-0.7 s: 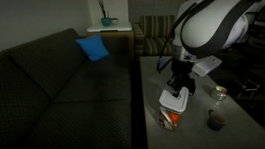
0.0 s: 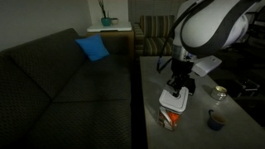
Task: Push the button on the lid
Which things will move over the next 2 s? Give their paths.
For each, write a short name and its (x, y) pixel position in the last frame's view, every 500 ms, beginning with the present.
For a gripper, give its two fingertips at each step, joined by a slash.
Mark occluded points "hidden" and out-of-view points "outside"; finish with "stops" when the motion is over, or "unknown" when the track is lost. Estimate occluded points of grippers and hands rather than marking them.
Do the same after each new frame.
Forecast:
gripper: (175, 96)/(175, 96) (171, 92)/(171, 92) stops

